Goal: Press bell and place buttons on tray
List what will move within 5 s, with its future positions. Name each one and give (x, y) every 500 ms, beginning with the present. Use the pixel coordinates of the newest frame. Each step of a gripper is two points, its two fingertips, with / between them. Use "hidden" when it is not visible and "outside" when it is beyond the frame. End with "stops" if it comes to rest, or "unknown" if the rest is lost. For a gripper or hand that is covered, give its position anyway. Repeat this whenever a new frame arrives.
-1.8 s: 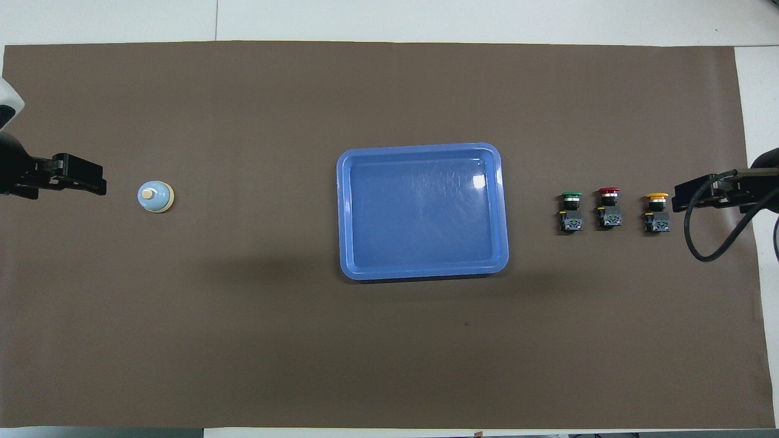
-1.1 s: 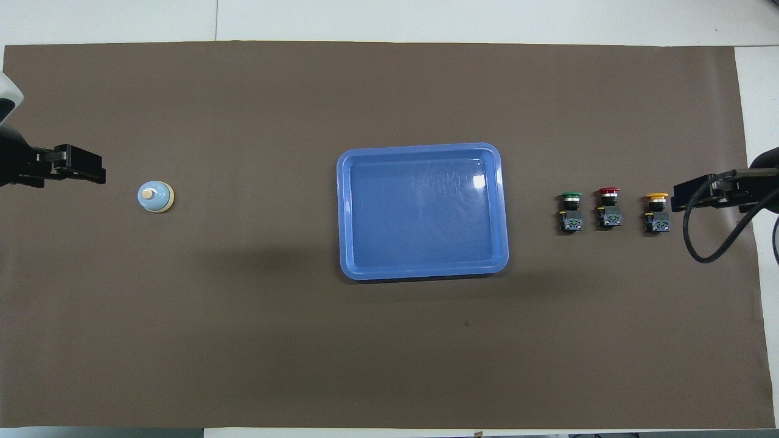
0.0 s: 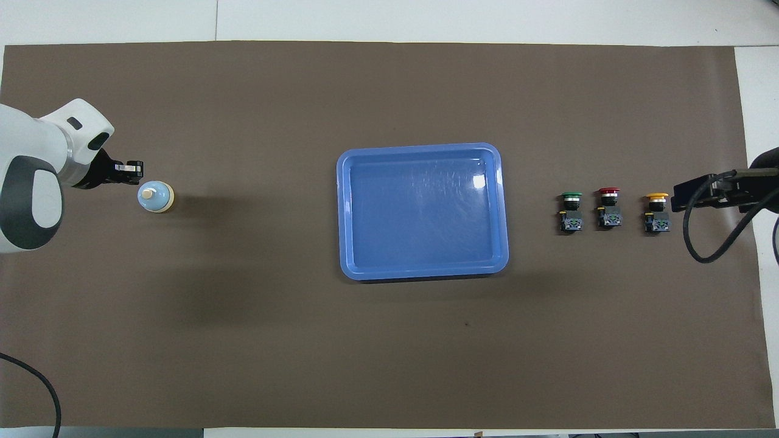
yellow push button: (657, 213) (657, 213) (657, 213) (657, 213) (657, 213) (657, 213) (657, 213) (659, 211) (662, 208) (668, 192) (563, 182)
robot's left gripper: (127, 177)/(126, 177) (140, 191)/(140, 191) (136, 195)/(131, 195) (96, 187)/(45, 190) (85, 202)/(22, 205) (90, 206)/(28, 209) (85, 192)/(19, 196) (78, 195)/(10, 198) (83, 195)/(15, 198) stops
robot's right gripper: (743, 204)/(678, 203) (743, 204)/(678, 203) (744, 204)/(679, 203) (745, 212)/(681, 212) (724, 201)/(663, 201) (695, 192)/(645, 189) (704, 220)/(658, 215) (697, 220)/(652, 215) (678, 220)/(641, 217) (675, 198)/(656, 198) (572, 183)/(552, 184)

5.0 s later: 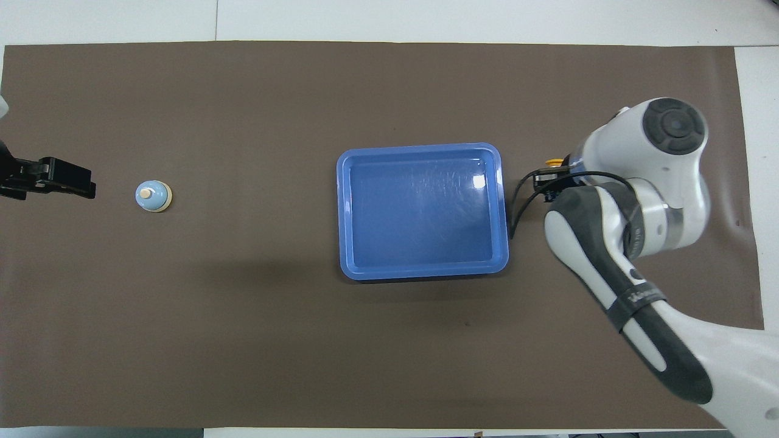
yellow push button: (555, 181) (483, 200) (475, 204) (469, 208) (469, 208) (469, 208) (469, 208) (469, 208) (469, 208) hidden hidden
red push button: hidden (609, 208) (609, 208) (609, 208) (609, 208) (609, 208) (609, 208) (609, 208) (609, 208) (570, 205) (511, 200)
robot's right gripper: (560, 187)/(540, 188) (496, 203)/(476, 203) (487, 206)/(469, 206) (480, 211)/(461, 211) (519, 186)/(474, 186) (624, 170)/(578, 170) (645, 197)/(601, 198) (642, 204)/(600, 209) (634, 206)/(595, 212) (610, 200)/(592, 203) (537, 184)/(517, 185)

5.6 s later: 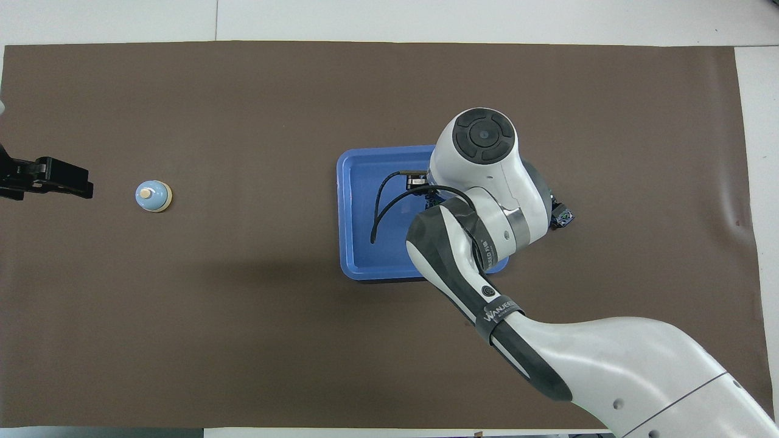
green push button: (554, 209) (554, 209) (554, 209) hidden (554, 209) (554, 209) (554, 208) (555, 190) hidden hidden hidden
robot's right gripper: (448, 195)/(430, 194) (434, 195)/(416, 193) (455, 195)/(418, 192) (551, 161)/(507, 174) (581, 183)/(545, 206) (575, 205)/(541, 229) (566, 215)/(545, 229) (567, 202)/(549, 209) (470, 194)/(449, 194) (405, 198)/(386, 195) (395, 203)/(377, 200)

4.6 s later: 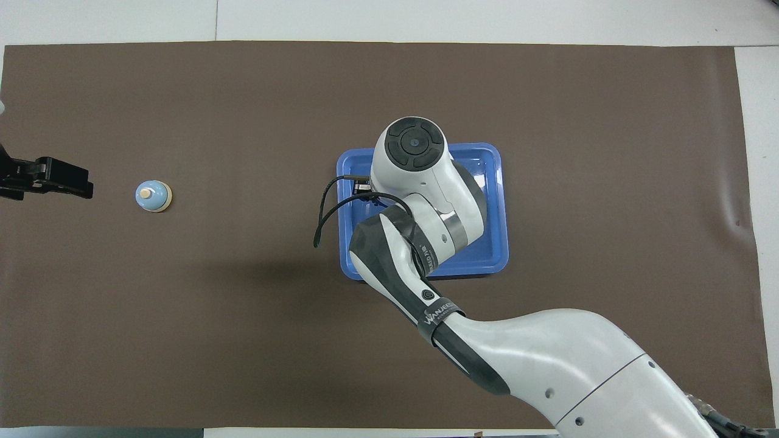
robot's left gripper: (81, 191)/(13, 193) (81, 191)/(13, 193) (81, 191)/(13, 193) (81, 191)/(13, 193) (81, 191)/(13, 193) (81, 191)/(13, 193) (81, 190)/(13, 193) (81, 173)/(22, 177) (88, 178)/(87, 178) (119, 172)/(118, 172) (131, 181)/(131, 181)
robot's right gripper: (399, 202)/(380, 199) (397, 205)/(379, 202) (435, 187)/(389, 179) (558, 149)/(502, 150) (644, 179)/(585, 187) (698, 185)/(638, 192) (703, 184)/(643, 190) (722, 189)/(660, 194) stops

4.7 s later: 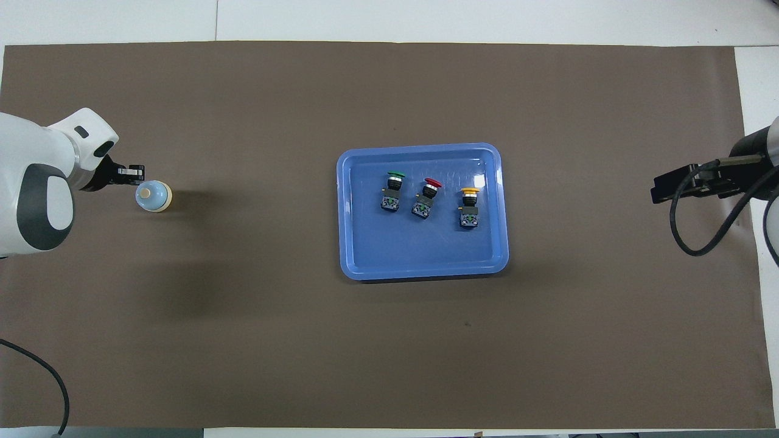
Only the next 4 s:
robot's left gripper: (127, 178)/(127, 178) (125, 179)/(125, 179) (127, 181)/(127, 181) (134, 186)/(131, 186) (81, 182)/(28, 182) (70, 203)/(6, 204) (83, 207)/(18, 210) (73, 208)/(5, 210) (76, 206)/(8, 207)

